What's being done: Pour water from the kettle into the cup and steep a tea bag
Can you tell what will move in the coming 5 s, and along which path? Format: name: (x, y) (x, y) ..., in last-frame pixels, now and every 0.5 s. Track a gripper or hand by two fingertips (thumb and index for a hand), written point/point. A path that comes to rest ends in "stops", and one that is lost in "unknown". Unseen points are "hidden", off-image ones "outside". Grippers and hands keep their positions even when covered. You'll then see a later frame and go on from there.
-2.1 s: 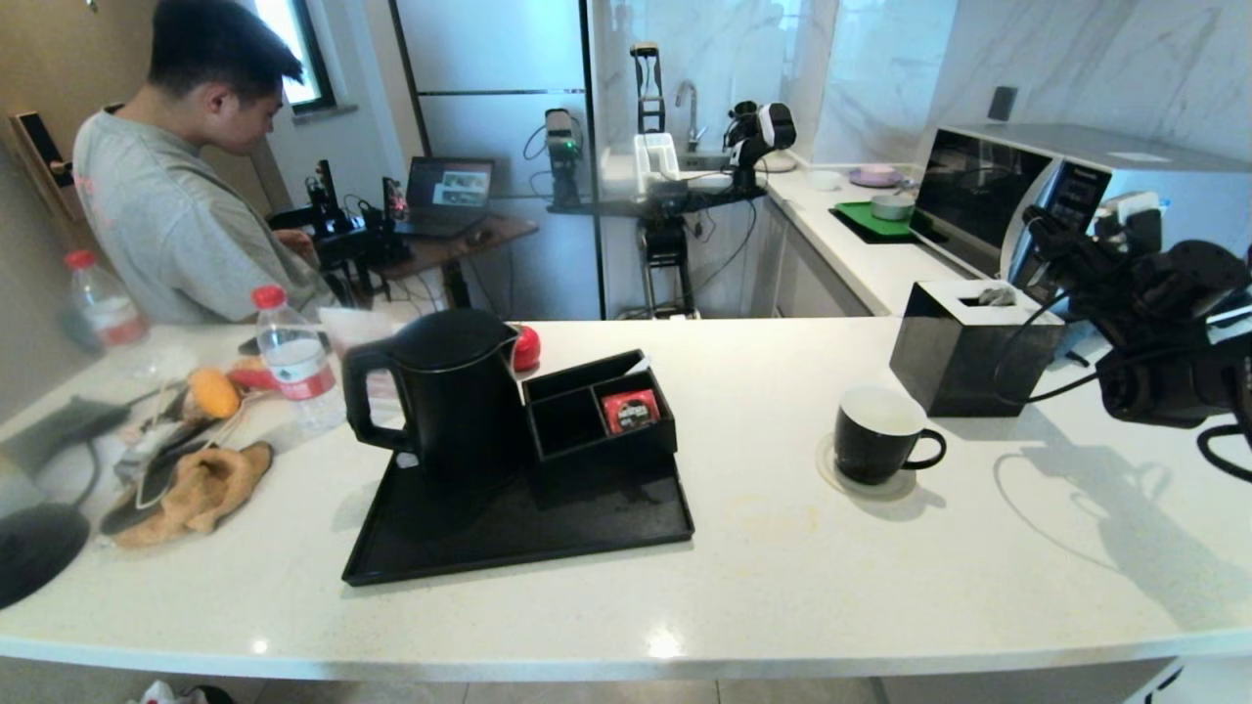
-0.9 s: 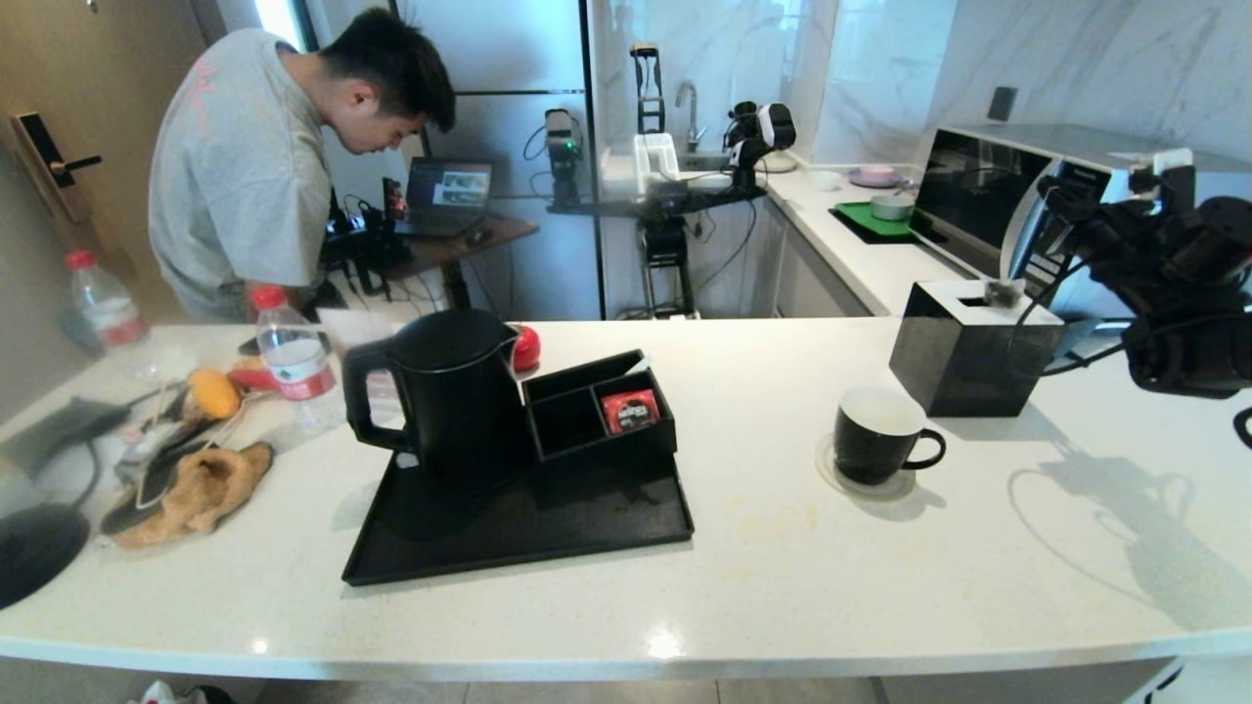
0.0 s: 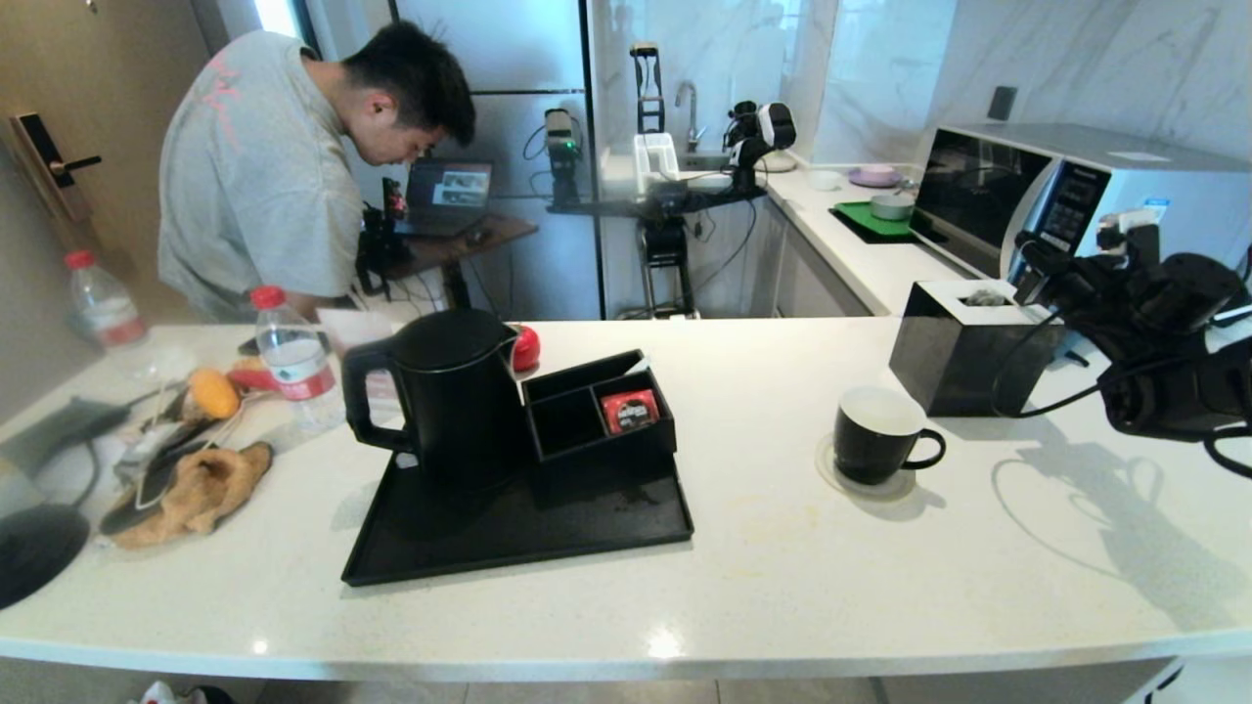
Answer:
human hand on the right: (354, 303)/(360, 315) outside (331, 311)/(339, 323) (340, 307)/(351, 319) (344, 303)/(356, 315) (366, 301)/(376, 312) (378, 300)/(387, 311) (386, 291)/(394, 302) (398, 249)/(409, 258) (402, 220)/(414, 229) (400, 200)/(413, 209)
human hand on the left: outside outside outside (321, 242)/(334, 251) (325, 280)/(336, 291) (338, 286)/(350, 295) (338, 286)/(350, 295) (348, 287)/(360, 297) (383, 296)/(398, 306) stops
robot's right gripper: (1025, 226)/(1026, 226) (1034, 210)/(1035, 210) (1034, 203)/(1036, 202) (1040, 199)/(1042, 199) (1051, 222)/(1101, 209) (1112, 256)/(1194, 232) (1084, 312)/(1167, 284) (1069, 344)/(1151, 316) (1066, 368)/(1147, 339) (1057, 394)/(1136, 364) (1065, 386)/(1143, 351)

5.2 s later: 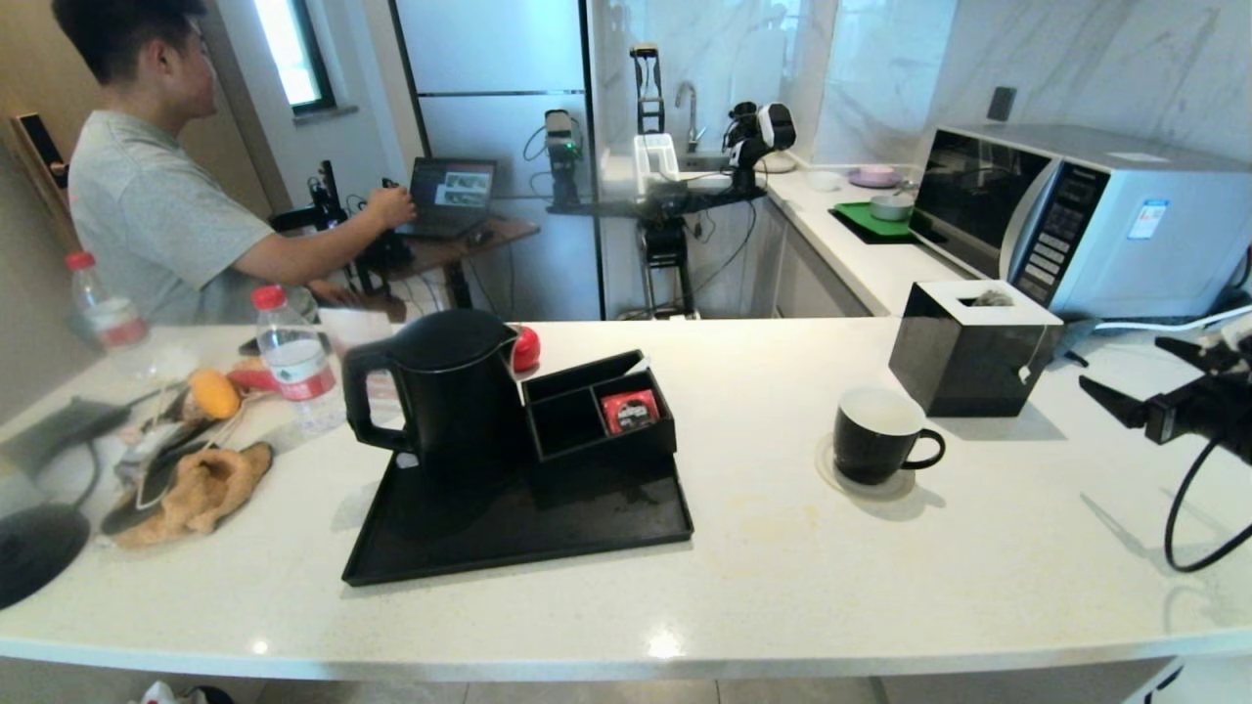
human hand on the right: (399, 192)/(413, 201) (395, 187)/(409, 196) (389, 178)/(403, 186) (406, 153)/(422, 153) (431, 152)/(453, 161) (439, 158)/(463, 167) (442, 147)/(463, 146) (445, 130)/(466, 127) (444, 122)/(466, 123) (443, 115)/(466, 119) (441, 111)/(464, 116)
human hand on the left: (387, 297)/(401, 309) (366, 293)/(378, 305) (333, 286)/(344, 297) (318, 207)/(331, 217) (327, 167)/(343, 178) (334, 161)/(351, 172) (338, 159)/(355, 169) (344, 156)/(360, 166) outside outside outside
robot's right gripper: (1079, 368)/(1161, 332) (1137, 287)/(1236, 252) (1194, 212)/(1224, 199) (1183, 153)/(1186, 152) (1098, 183)/(1100, 183) (1031, 227)/(1033, 227) (1021, 249)/(1023, 249) (1003, 271)/(1004, 270) (989, 286)/(991, 286) (996, 268)/(998, 267) (1005, 254)/(1007, 253)

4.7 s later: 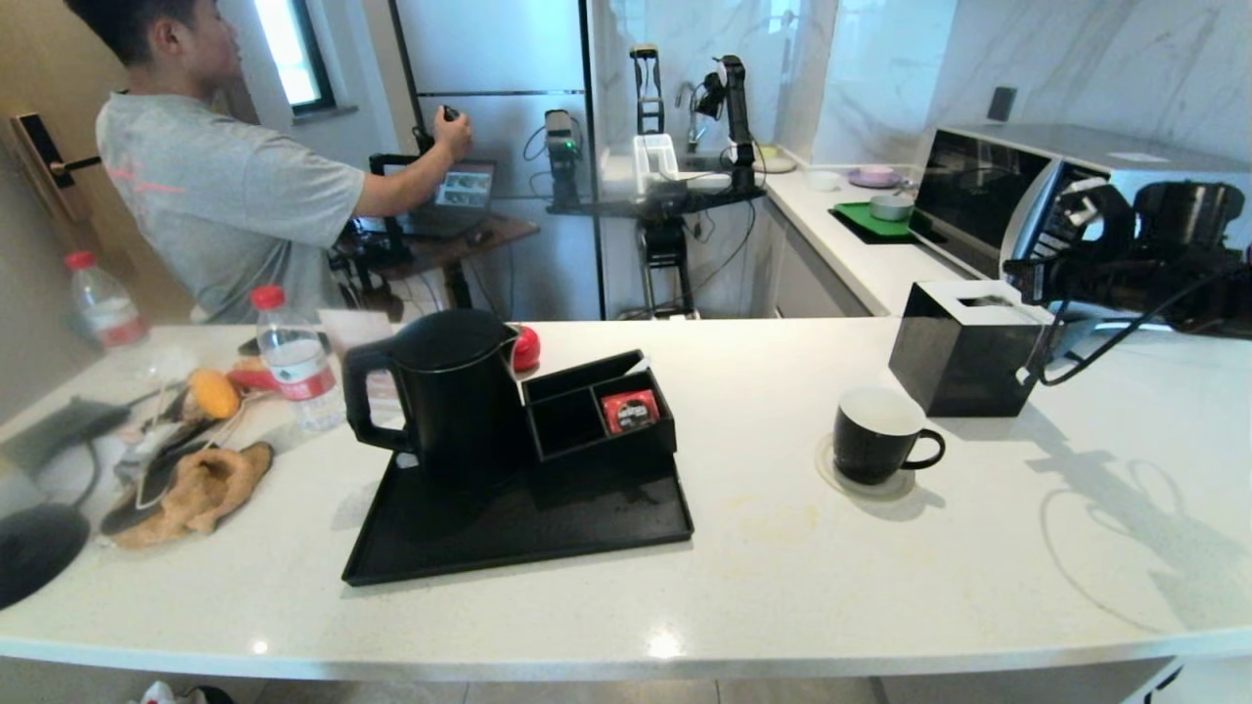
human hand on the left: outside outside (340, 139)/(354, 149) (361, 193)/(374, 200) (372, 229)/(387, 235) (372, 230)/(387, 235) (372, 231)/(387, 235) (372, 231)/(387, 235) (372, 231)/(387, 235) outside (346, 156)/(362, 166)
robot's right gripper: (1007, 254)/(1008, 254) (990, 267)/(991, 267) (980, 277)/(982, 277) (1013, 249)/(1014, 249) (998, 272)/(1000, 272) (991, 285)/(992, 285) (1010, 246)/(1011, 246) (1028, 231)/(1029, 231) (1069, 285)/(1071, 285) (1073, 282)/(1075, 281) (1050, 275)/(1052, 275)

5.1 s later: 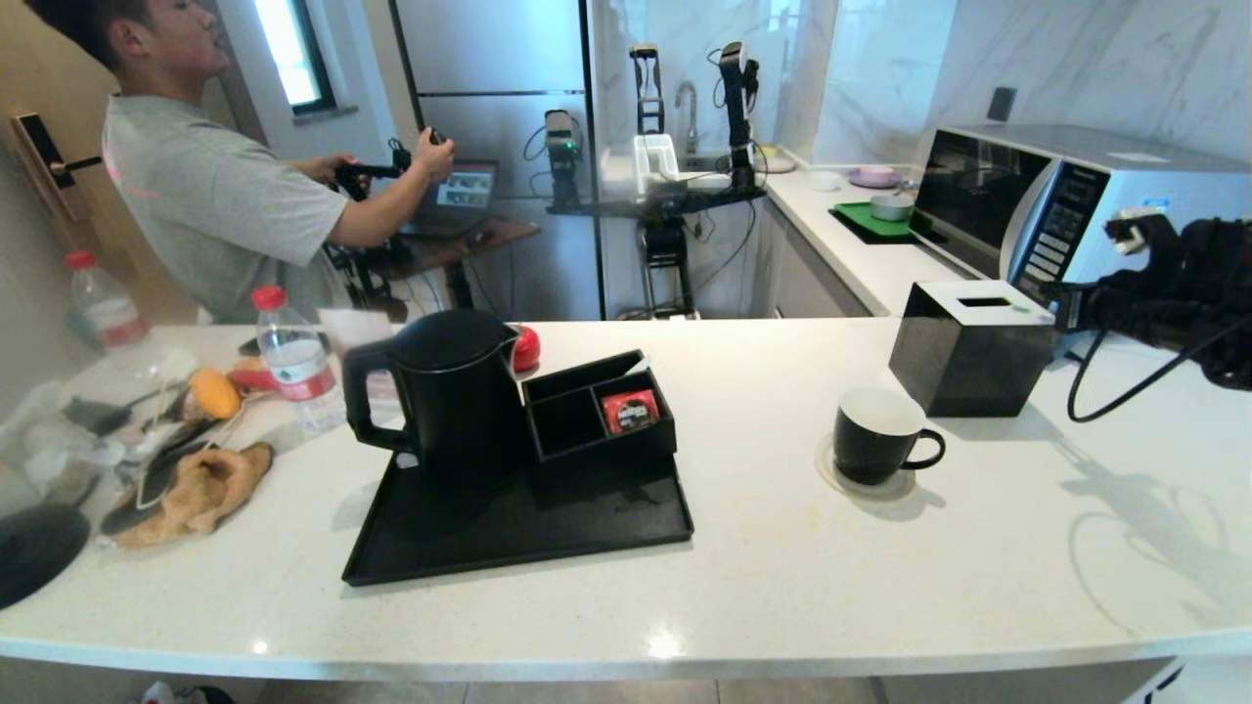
human hand on the right: (428, 131)/(452, 141) (435, 141)/(458, 147) (445, 154)/(470, 159) (450, 171)/(472, 171) (453, 179)/(475, 181) (456, 181)/(478, 182) (459, 181)/(482, 182) (461, 181)/(485, 182) (454, 175)/(477, 176) (447, 168)/(468, 171) (438, 161)/(459, 164)
robot's right gripper: (1044, 275)/(1046, 275) (1024, 269)/(1025, 269) (1017, 268)/(1018, 268) (1019, 269)/(1021, 269) (1015, 278)/(1016, 278) (1003, 279)/(1005, 279) (1003, 254)/(1005, 254) (1066, 240)/(1068, 240) (1047, 271)/(1048, 271) (1047, 259)/(1049, 259) (1119, 240)/(1121, 239)

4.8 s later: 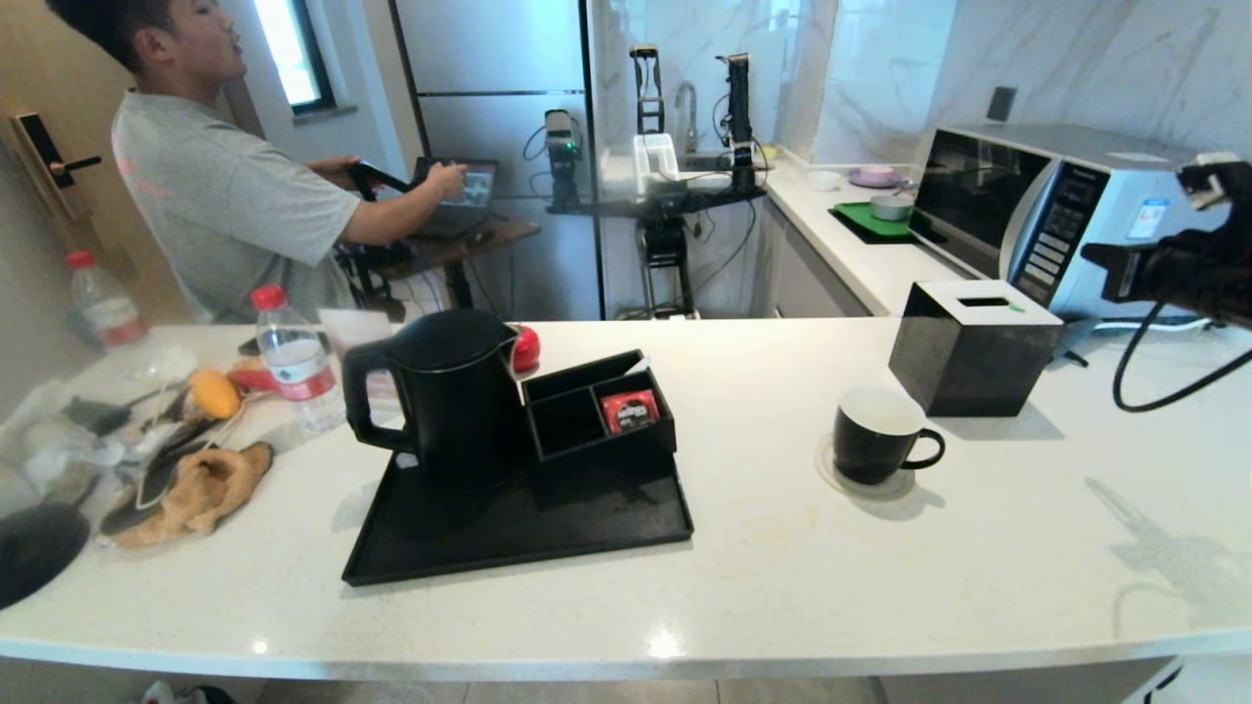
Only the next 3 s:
human hand on the right: (442, 164)/(464, 168) (431, 157)/(451, 158) (419, 150)/(439, 149) (417, 145)/(437, 143) (423, 141)/(444, 139) (429, 141)/(450, 139) (434, 141)/(456, 141)
robot's right gripper: (1086, 238)/(1088, 237) (1171, 306)/(1174, 305) outside outside outside outside outside

